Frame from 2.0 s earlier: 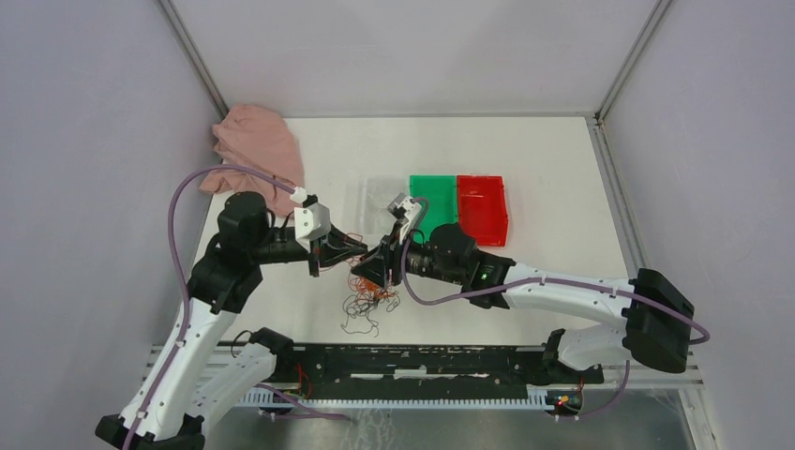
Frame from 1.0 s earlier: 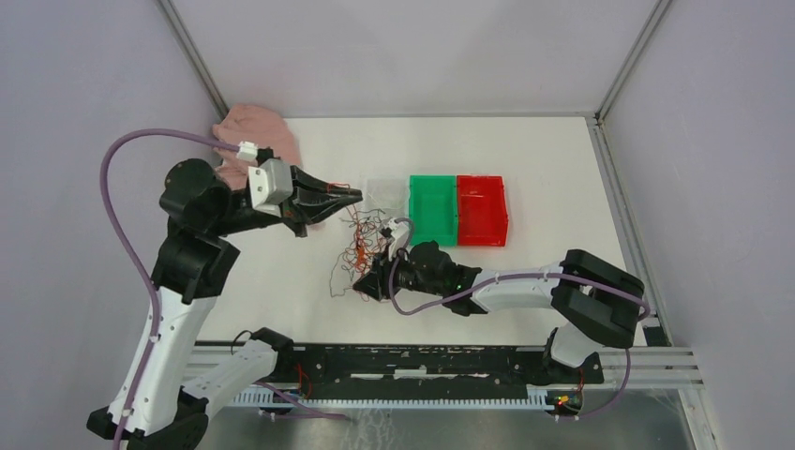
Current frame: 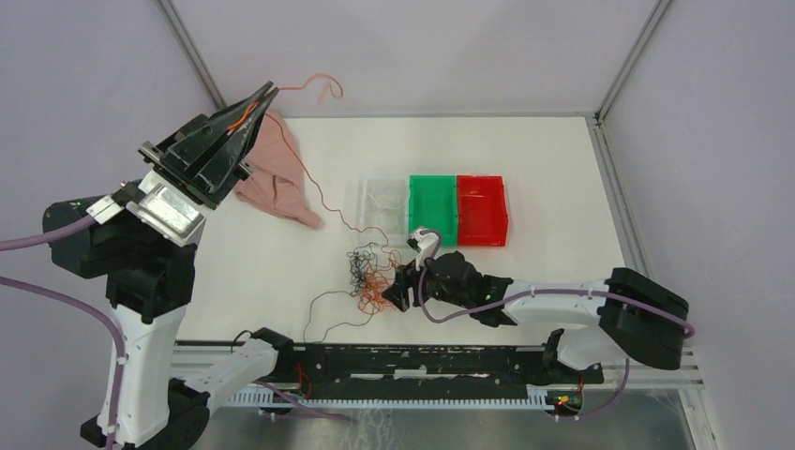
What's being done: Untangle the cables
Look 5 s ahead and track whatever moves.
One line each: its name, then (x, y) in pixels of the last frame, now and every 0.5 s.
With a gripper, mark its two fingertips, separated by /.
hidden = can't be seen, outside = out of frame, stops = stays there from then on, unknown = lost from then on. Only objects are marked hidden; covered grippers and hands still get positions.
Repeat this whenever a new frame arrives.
orange cable: (317, 186) (289, 176) (242, 156) (192, 136) (181, 230) (253, 194) (352, 166) (361, 155) (366, 153) (371, 142) (393, 131)
orange cable: (374, 287) (374, 287) (368, 294) (372, 303) (383, 305) (389, 300) stops
orange cable: (374, 293) (374, 293) (369, 298) (372, 305) (381, 307) (388, 303) stops
robot's left gripper: (278, 83)/(278, 83) outside outside outside outside (290, 49)/(290, 49) (373, 87)/(373, 87) (391, 85)/(391, 85) (398, 83)/(398, 83) (398, 63)/(398, 63) (396, 47)/(396, 47)
robot's right gripper: (382, 293)/(398, 281) (389, 271)/(407, 254) (329, 260)/(342, 241) (348, 284)/(359, 273) (366, 288)/(383, 272) (364, 244)/(384, 220) (372, 222)/(395, 198) (359, 197)/(376, 181) (366, 223)/(384, 200) (358, 205)/(368, 192) (401, 159)/(401, 159)

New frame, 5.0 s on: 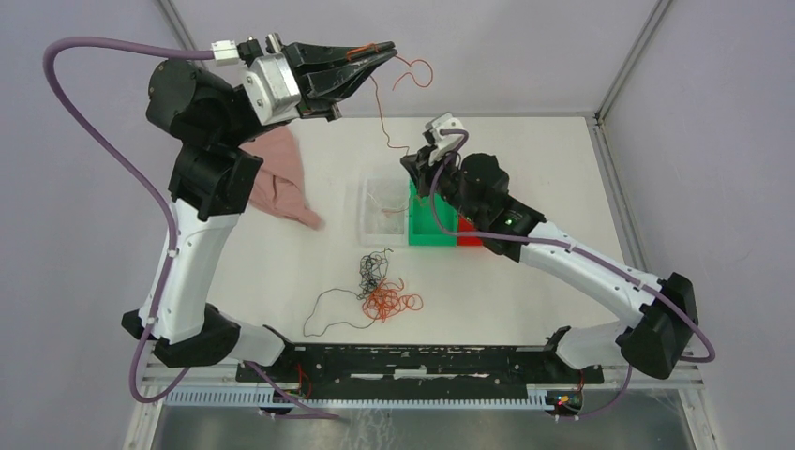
orange cable: (394, 131) (421, 158) (424, 165) (423, 174) (423, 184) (425, 195) (419, 207) (414, 211) (409, 211) stops
robot's left gripper: (396, 47)/(396, 47) (422, 104)/(422, 104) (424, 136)/(424, 136) (425, 140)/(425, 140) (449, 140)/(449, 140) (455, 161)/(455, 161) (448, 178)/(448, 178) (441, 197)/(443, 200) (431, 186)/(445, 214) (372, 171)/(384, 189) (380, 185)/(387, 197)
robot's right gripper: (402, 158)/(402, 158) (442, 154)/(442, 154) (441, 170)/(443, 170) (431, 188)/(450, 184) (467, 200)/(484, 200) (489, 191)/(505, 194) (491, 192)/(506, 195) (493, 190)/(509, 194) (488, 190)/(503, 193) (442, 208)/(456, 207) (432, 224)/(443, 220)

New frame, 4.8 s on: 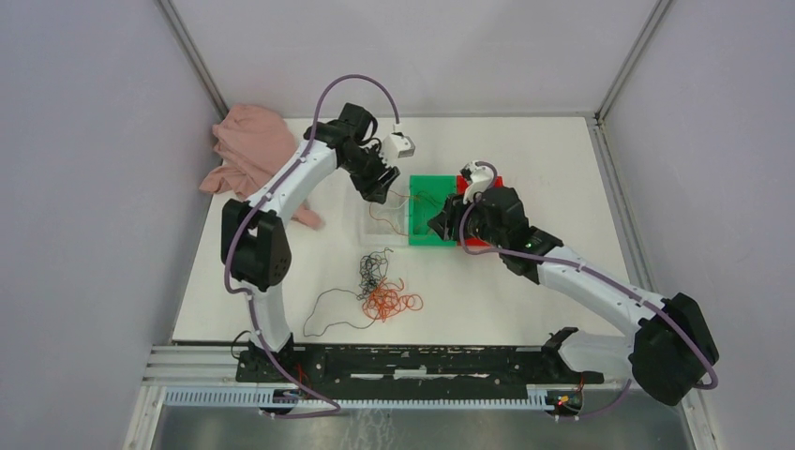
orange cable: (407, 211) (407, 211) (407, 211) (408, 209) (412, 204) (433, 194) (443, 195) (449, 203) (454, 208) (449, 211) (444, 211)
robot's left gripper: (377, 188)/(384, 202) (382, 183)/(388, 194) (382, 191)/(385, 196) (386, 193)/(386, 193) (399, 179)/(399, 179) (434, 166)/(434, 166) (438, 167)/(438, 167) (436, 193)/(436, 193) (434, 204)/(434, 204) (433, 202)/(436, 209) (435, 180)/(443, 195)
robot's right gripper: (429, 221)/(442, 217) (434, 227)/(444, 223) (435, 226)/(445, 223) (432, 225)/(441, 223) (427, 233)/(436, 231) (437, 223)/(446, 222) (452, 220)/(461, 220) (467, 216)/(474, 216) (481, 212)/(489, 213) (488, 206)/(495, 209) (459, 223)/(467, 224)

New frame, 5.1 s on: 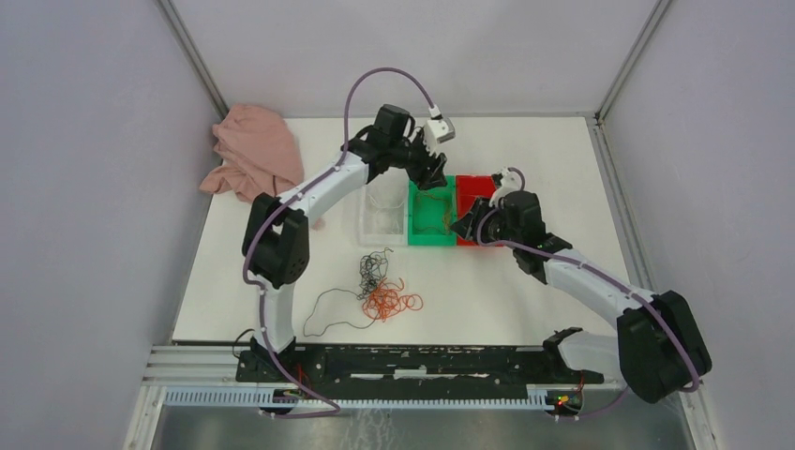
orange cable: (389, 300) (389, 300) (389, 300) (389, 300) (389, 300) (389, 300) (389, 300) (389, 300) (389, 300) (389, 300) (392, 278)
orange cable: (388, 303) (388, 303) (388, 303) (388, 303) (388, 303) (388, 303) (388, 303) (388, 303) (388, 303) (388, 303) (391, 284)
robot's left gripper: (438, 167)/(446, 184) (378, 136)/(392, 151) (350, 194)/(363, 210) (347, 219)/(359, 233) (349, 212)/(361, 223) (349, 204)/(362, 214) (332, 181)/(356, 200) (313, 170)/(340, 190) (311, 173)/(338, 193) (306, 163)/(335, 184) (318, 175)/(342, 202)
robot's right gripper: (451, 226)/(458, 227) (439, 217)/(440, 217) (423, 202)/(423, 202) (423, 212)/(433, 210) (418, 184)/(434, 181) (458, 197)/(474, 197) (428, 236)/(442, 231) (397, 299)/(404, 294) (394, 279)/(404, 273) (402, 280)/(404, 279) (389, 246)/(389, 246)

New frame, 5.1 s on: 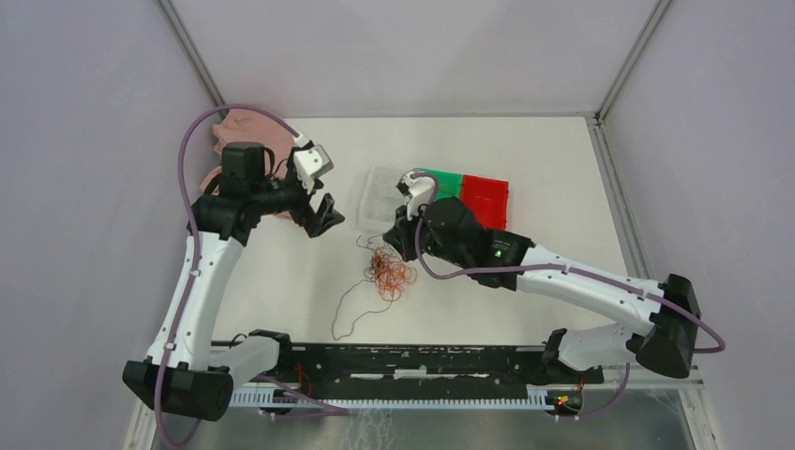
orange cable: (393, 272) (384, 280) (380, 275) (377, 270) (371, 260) (364, 246) (357, 231) (366, 216) (341, 200) (335, 192) (330, 185)
orange cable: (393, 278) (388, 286) (386, 283) (384, 281) (379, 276) (372, 267) (367, 260) (385, 261) (387, 295) (376, 301) (364, 307)
black cable: (370, 277) (354, 285) (350, 281) (346, 278) stops
robot's left gripper: (325, 186)/(344, 217) (346, 215)/(354, 248) (355, 227)/(359, 255) (361, 244)/(361, 244) (357, 214)/(357, 214) (355, 197)/(355, 197) (353, 172)/(353, 172) (341, 159)/(341, 159) (290, 92)/(290, 92) (268, 73)/(268, 73) (279, 69)/(279, 69)
robot's right gripper: (385, 235)/(385, 235) (366, 233)/(366, 233) (355, 230)/(355, 230) (351, 227)/(351, 227) (387, 234)/(402, 220) (371, 239)/(384, 226) (362, 239)/(369, 231) (388, 249)/(391, 247) (419, 273)/(423, 271) (406, 248)/(420, 238) (344, 272)/(356, 254)

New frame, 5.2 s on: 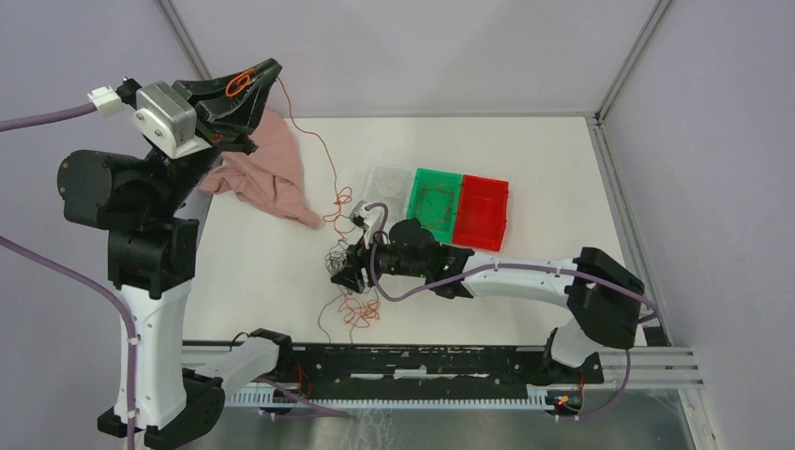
orange cable: (327, 181) (309, 160) (271, 99) (279, 96) (347, 135) (414, 173) (431, 185) (432, 197) (432, 207) stops
orange cable: (359, 310) (373, 303) (383, 299) (393, 293) stops
robot's left gripper: (279, 59)/(279, 59) (250, 34)/(250, 34) outside outside (328, 61)/(328, 61) (402, 102)/(402, 102) (429, 119)/(429, 119) (434, 142)/(434, 142) (430, 188)/(430, 188) (429, 209)/(430, 210) (422, 197)/(433, 217)
robot's right gripper: (332, 278)/(342, 263) (350, 257)/(350, 257) (395, 260)/(395, 260) (400, 256)/(400, 256) (402, 253)/(420, 243) (439, 234)/(461, 227) (459, 228)/(481, 224) (471, 222)/(493, 221) (474, 212)/(495, 214) (487, 197)/(507, 201) (471, 194)/(490, 198)

